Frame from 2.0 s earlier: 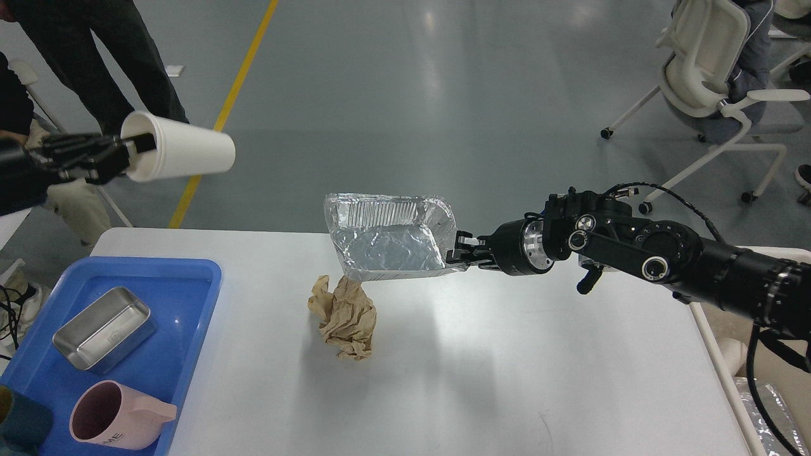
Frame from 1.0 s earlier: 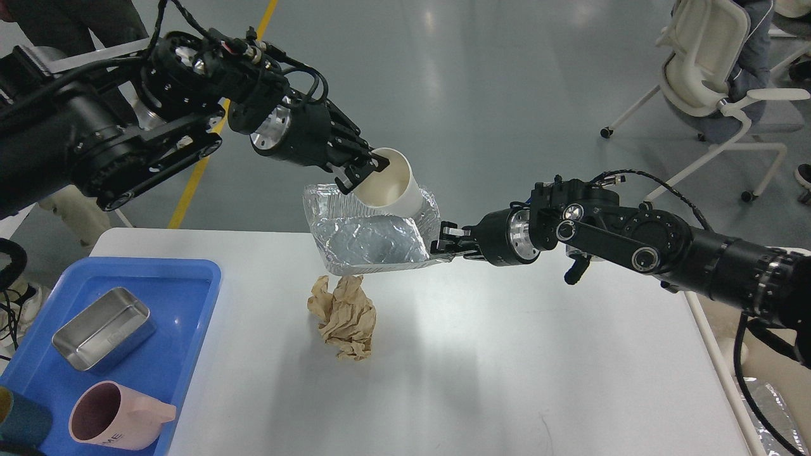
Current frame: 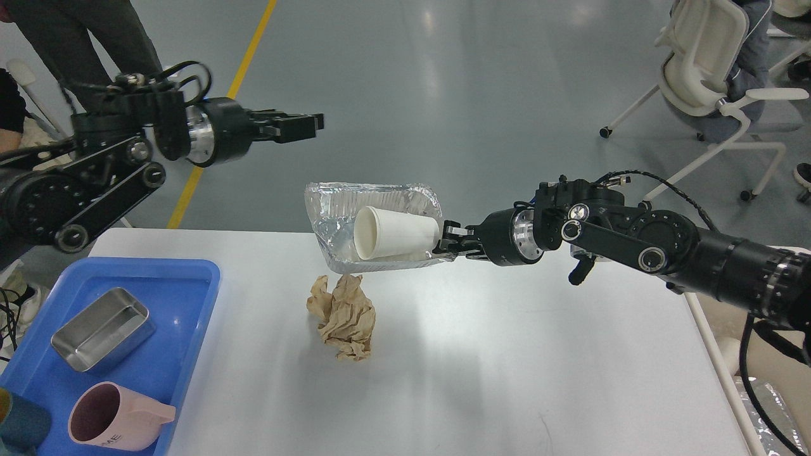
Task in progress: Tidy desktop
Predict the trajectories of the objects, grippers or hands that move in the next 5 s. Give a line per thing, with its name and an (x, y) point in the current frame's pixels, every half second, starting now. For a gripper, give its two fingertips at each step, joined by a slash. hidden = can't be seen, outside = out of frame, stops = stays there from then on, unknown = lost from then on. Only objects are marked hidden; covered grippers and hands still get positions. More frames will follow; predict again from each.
white paper cup: (397, 233) (405, 232) (409, 228) (409, 226) (403, 224) (398, 220) (405, 223) (407, 226) (408, 233) stops
aluminium foil tray: (376, 228) (385, 231) (388, 228) (389, 226) (383, 223) (378, 220) (384, 218) (387, 221) (388, 228) (393, 236) (388, 235)
crumpled brown paper: (343, 317) (343, 317) (343, 317) (343, 317) (343, 317) (343, 317) (329, 319) (297, 316) (246, 315) (170, 208) (134, 56)
robot's left gripper: (293, 117)/(249, 120) (164, 241)/(114, 251) (63, 249)/outside (114, 246)/(60, 254) (261, 294)/(225, 264) (352, 327)/(332, 295) (311, 318)/(310, 318) (281, 317)/(281, 317) (224, 332)/(223, 331) (168, 230)/(166, 230) (106, 48)/(104, 48)

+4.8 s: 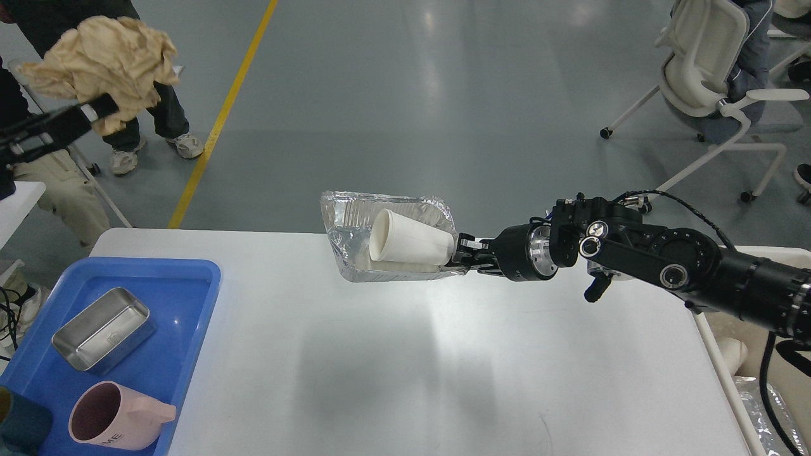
white paper cup: (412, 239) (403, 237) (406, 234) (412, 230) (420, 228) (422, 228) (426, 227) (441, 223) (470, 213) (541, 208) (621, 203)
aluminium foil tray: (392, 236) (383, 233) (387, 229) (393, 225) (402, 223) (405, 223) (410, 223) (424, 220) (455, 211) (525, 206) (605, 201)
crumpled brown paper: (105, 66) (184, 39) (327, 118) (394, 172) (377, 197) (371, 200) (375, 199) (392, 195) (423, 184) (498, 171) (583, 160)
robot's left gripper: (115, 97)/(113, 98) (188, 64)/(185, 63) (348, 136)/(345, 133) (375, 169)/(372, 164) (375, 180)/(361, 153) (371, 169)/(338, 126) (227, 65)/(190, 83) (94, 19)/(118, 75) (104, 111)/(152, 152) (110, 123)/(166, 157) (109, 123)/(167, 155)
robot's right gripper: (442, 259)/(442, 259) (434, 255)/(434, 255) (432, 254)/(432, 254) (442, 245)/(442, 245) (451, 242)/(451, 242) (452, 241)/(452, 241) (454, 244)/(454, 244) (473, 241)/(473, 241) (499, 235)/(499, 235) (573, 224)/(573, 224) (634, 230)/(634, 230)

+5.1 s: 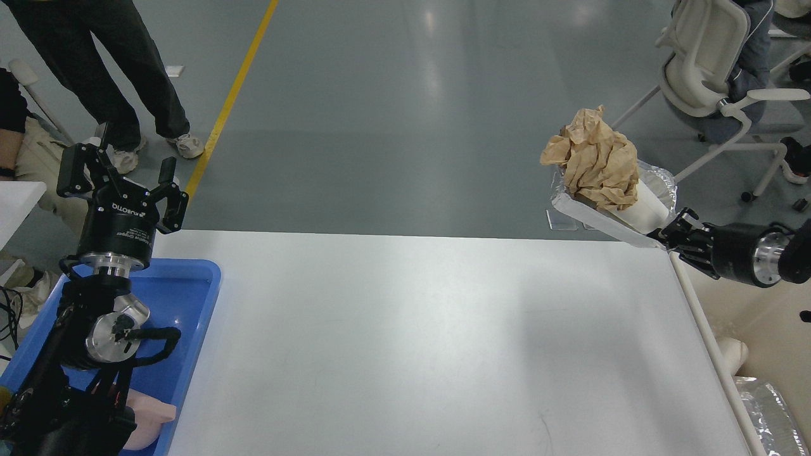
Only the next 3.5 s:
white paper cup: (632, 204) (710, 220) (771, 256) hidden (769, 399) hidden hidden hidden
aluminium foil tray: (615, 203) (693, 216) (751, 251) (800, 288) (770, 415) stops
crumpled brown paper: (593, 160) (677, 167) (744, 199) (797, 240) (735, 331) stops
robot's left gripper: (111, 123)/(169, 155) (117, 124)/(176, 156) (124, 126)/(182, 157) (134, 128)/(192, 160) (134, 136)/(191, 167) (136, 151)/(191, 181) (138, 166)/(193, 196) (158, 195)/(209, 223)
robot's right gripper: (648, 231)/(648, 231) (714, 252)/(714, 252) (779, 292)/(779, 292) outside outside (739, 239)/(735, 286) (632, 154)/(590, 197) (570, 204)/(525, 238)

